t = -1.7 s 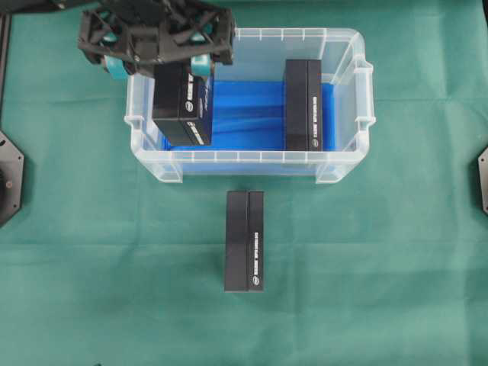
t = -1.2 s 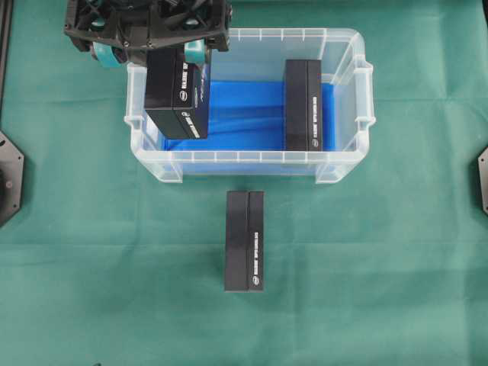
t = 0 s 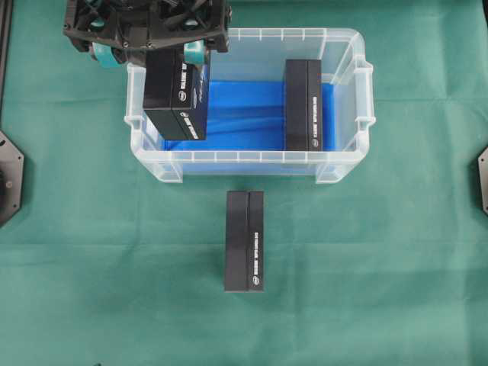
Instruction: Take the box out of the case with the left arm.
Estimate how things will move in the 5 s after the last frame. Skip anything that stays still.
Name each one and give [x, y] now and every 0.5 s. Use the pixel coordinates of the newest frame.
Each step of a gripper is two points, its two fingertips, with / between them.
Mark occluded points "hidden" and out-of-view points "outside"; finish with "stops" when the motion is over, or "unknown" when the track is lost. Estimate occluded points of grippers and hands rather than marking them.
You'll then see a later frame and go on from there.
black RealSense box: [178, 78] [178, 78] [178, 78] [175, 119] [159, 205] [146, 245] [150, 249] [159, 250] [167, 253] stops
robot's left gripper: [155, 53]/[197, 53] [155, 52]/[197, 53] [155, 53]/[197, 53] [159, 76]/[201, 77] [138, 191]/[183, 194] [120, 244]/[165, 247] [126, 244]/[167, 247] [143, 248]/[177, 250] [152, 253]/[185, 255] [144, 255]/[195, 258] [138, 253]/[191, 255]

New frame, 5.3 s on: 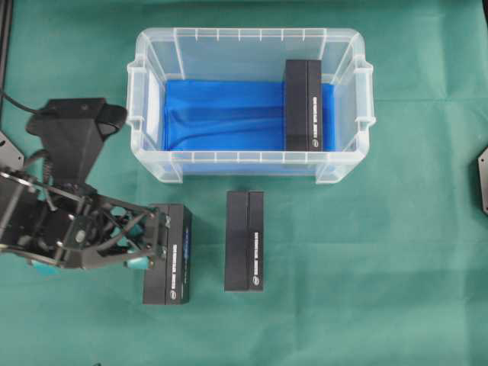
robot's left gripper: [98, 238]/[159, 240] [88, 236]/[149, 239] [26, 226]/[84, 232] [20, 179]/[78, 182] [1, 100]/[61, 101] outside/[56, 93] [46, 82]/[106, 82] [157, 64]/[218, 65] [252, 76]/[311, 81] [284, 87]/[342, 93] [285, 88]/[342, 93]

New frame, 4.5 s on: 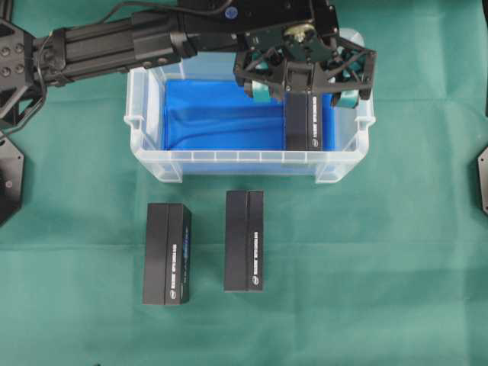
robot's left gripper: [284, 87]/[342, 93] [285, 88]/[342, 93] [285, 87]/[342, 92] [282, 89]/[338, 93] [283, 90]/[338, 93] [285, 95]/[338, 97] [283, 101]/[334, 103] [284, 108]/[333, 111] [297, 109]/[330, 110] [301, 110]/[334, 111] [295, 111]/[328, 113]

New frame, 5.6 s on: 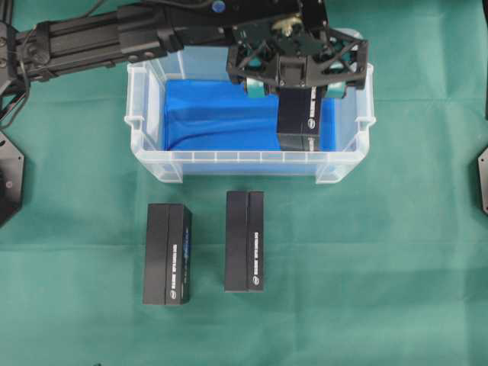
black RealSense box: [302, 93] [307, 88] [305, 87] [303, 89] [303, 88] [302, 88] [302, 88] [303, 107] [307, 153] [310, 194] [310, 215]
robot's left gripper: [289, 84]/[328, 86] [295, 67]/[337, 69] [295, 69]/[337, 71] [290, 70]/[333, 72] [290, 69]/[333, 72] [290, 69]/[333, 71] [290, 69]/[333, 71] [290, 67]/[333, 70] [297, 101]/[341, 104] [297, 176]/[343, 182] [295, 199]/[341, 204]

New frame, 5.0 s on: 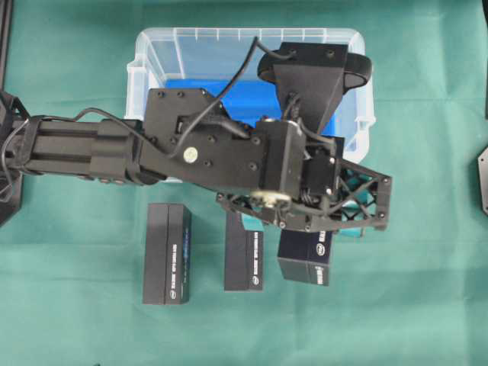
black RealSense box: [310, 216] [308, 242] [295, 239] [292, 237] [292, 239] [294, 240] stops
robot's left gripper: [295, 199]/[341, 205] [297, 231]/[338, 236] [281, 229]/[317, 231] [281, 231]/[316, 232] [282, 236]/[316, 237] [275, 237]/[324, 240] [275, 234]/[325, 236] [288, 212]/[346, 215] [283, 206]/[344, 211] [223, 220]/[283, 226] [100, 228]/[158, 231]

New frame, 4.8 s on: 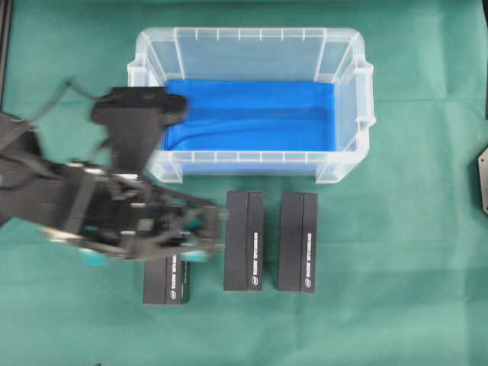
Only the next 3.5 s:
robot's left gripper: [150, 227]/[209, 230] [52, 228]/[109, 231] [45, 223]/[101, 226] [37, 163]/[92, 160] [23, 99]/[78, 94] [21, 81]/[77, 77] stops

